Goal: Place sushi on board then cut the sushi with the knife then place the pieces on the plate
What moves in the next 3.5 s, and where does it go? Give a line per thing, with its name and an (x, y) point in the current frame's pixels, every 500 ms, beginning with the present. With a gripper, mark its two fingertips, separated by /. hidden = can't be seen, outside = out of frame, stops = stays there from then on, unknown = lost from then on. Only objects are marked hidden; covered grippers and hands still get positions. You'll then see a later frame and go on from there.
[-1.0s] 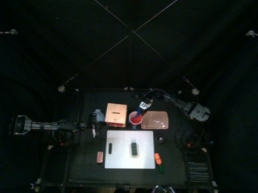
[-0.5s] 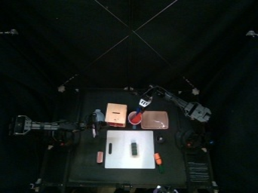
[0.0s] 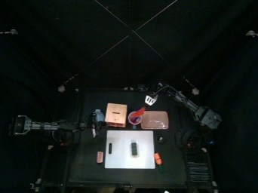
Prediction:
red plastic knife: (142, 110) (139, 118) (139, 126) (137, 132) (136, 136) (136, 138) stops
robot's left gripper: (109, 125)/(109, 125) (108, 124)/(108, 124) (110, 124)/(110, 124) (111, 129)/(111, 130) (118, 130)/(117, 140) (122, 134)/(122, 143) (124, 134)/(124, 144) (125, 135)/(125, 143)
robot's right gripper: (145, 108)/(145, 107) (144, 115)/(144, 114) (148, 124)/(148, 123) (146, 134)/(146, 133) (143, 137)/(143, 136) (143, 139)/(143, 138) stops

